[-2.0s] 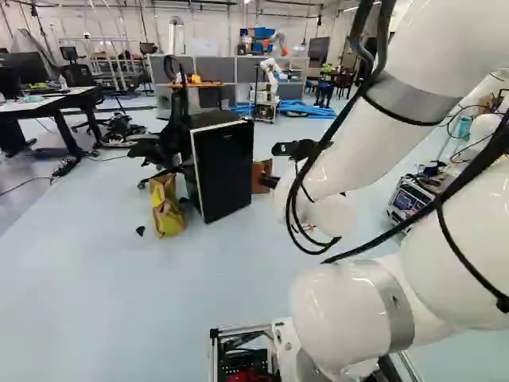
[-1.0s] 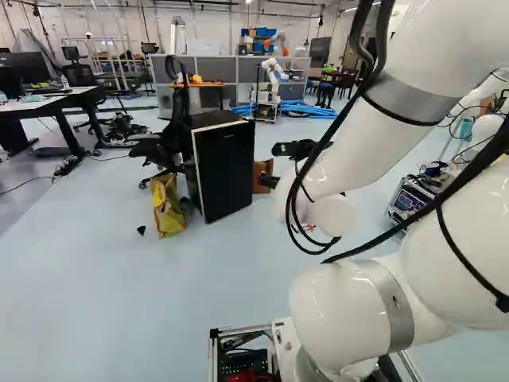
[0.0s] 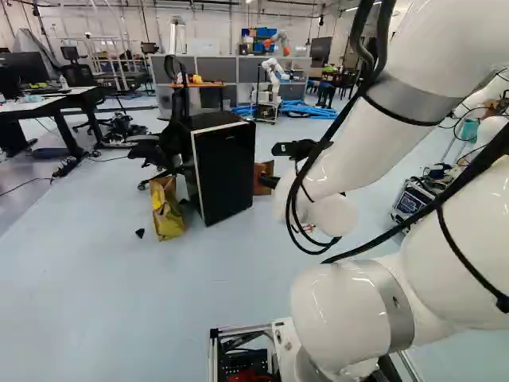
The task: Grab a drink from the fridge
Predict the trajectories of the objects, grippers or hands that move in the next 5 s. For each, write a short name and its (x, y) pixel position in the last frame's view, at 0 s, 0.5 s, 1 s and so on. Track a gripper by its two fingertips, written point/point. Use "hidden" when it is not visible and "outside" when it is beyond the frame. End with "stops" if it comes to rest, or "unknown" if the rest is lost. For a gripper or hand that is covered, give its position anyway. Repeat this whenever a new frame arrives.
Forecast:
black mini fridge door: (225, 172) (226, 174) (226, 176) (229, 179) (241, 181) (253, 183) (263, 186) (273, 189) (284, 192) (292, 196) (293, 200)

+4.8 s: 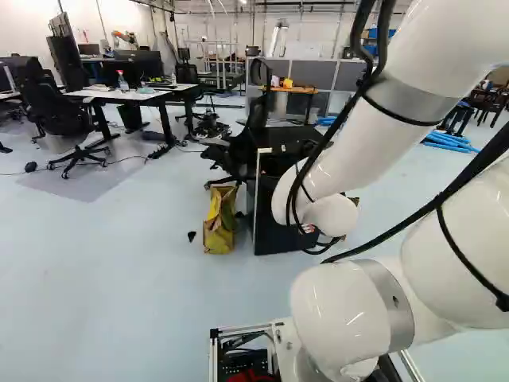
robot's right gripper: (263, 174)/(298, 172) (263, 174)/(298, 172) (263, 174)/(298, 172) (263, 174)/(298, 172) (260, 173)/(294, 172) (256, 172)/(291, 173) (253, 172)/(288, 176) (250, 172)/(285, 178) (247, 171)/(281, 180) (242, 173)/(276, 182) (237, 173)/(270, 181)

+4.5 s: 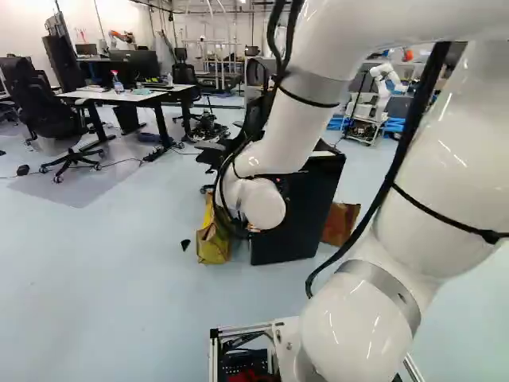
robot's right gripper: (242, 173)/(276, 182) (237, 173)/(270, 181) (238, 173)/(269, 181) (241, 175)/(271, 183) (244, 169)/(274, 179) (245, 167)/(274, 178) (245, 166)/(273, 177) (245, 165)/(273, 176) (245, 164)/(272, 175) (246, 164)/(273, 177) (249, 165)/(274, 178)

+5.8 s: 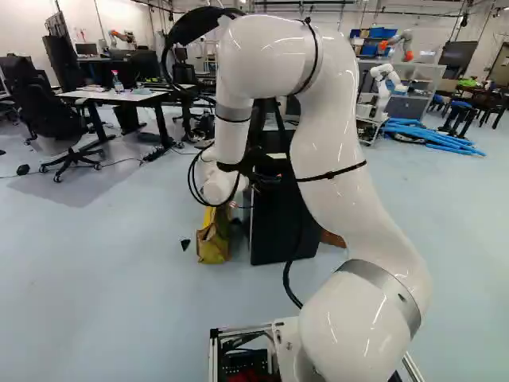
black mini fridge door: (293, 206) (293, 206) (293, 206) (293, 206) (293, 206) (293, 207) (295, 211) (298, 216) (304, 223) (311, 229) (321, 234)
robot's right gripper: (255, 163)/(279, 177) (255, 164)/(280, 178) (255, 165)/(281, 178) (254, 164)/(279, 177) (256, 163)/(280, 177) (259, 164)/(284, 178) (266, 167)/(291, 182) (274, 171)/(299, 188) (284, 178)/(309, 197) (296, 187)/(323, 208) (314, 198)/(343, 222)

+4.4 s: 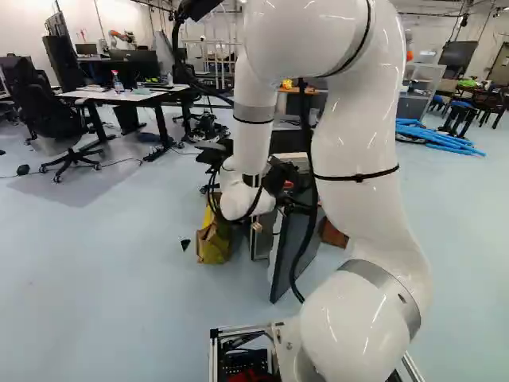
black mini fridge door: (309, 228) (319, 233) (330, 238) (343, 240) (356, 239) (367, 236) (375, 232) (380, 228) (383, 225) stops
robot's right gripper: (294, 185)/(320, 205) (310, 196)/(338, 219) (332, 207)/(363, 234) (358, 214)/(385, 248) (377, 214)/(395, 250) (394, 211)/(403, 246) (409, 206)/(413, 239) (423, 200)/(425, 233) (427, 194)/(433, 227) (414, 187)/(432, 219) (394, 182)/(422, 210)

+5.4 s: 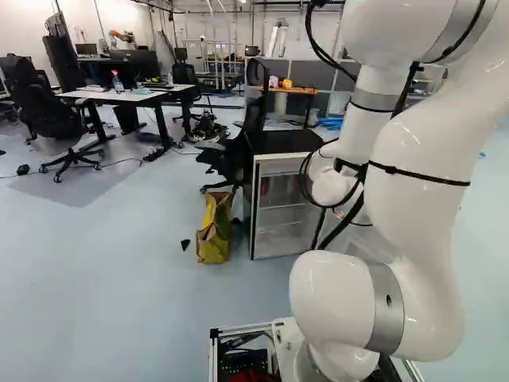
robot's right gripper: (376, 178)/(409, 203) (353, 176)/(389, 196) (336, 175)/(374, 190) (316, 173)/(352, 182) (297, 180)/(330, 183) (286, 185)/(317, 186) (284, 189)/(313, 189) (280, 191)/(307, 190) (275, 193)/(300, 191) (273, 195)/(296, 191) (273, 195)/(293, 190)

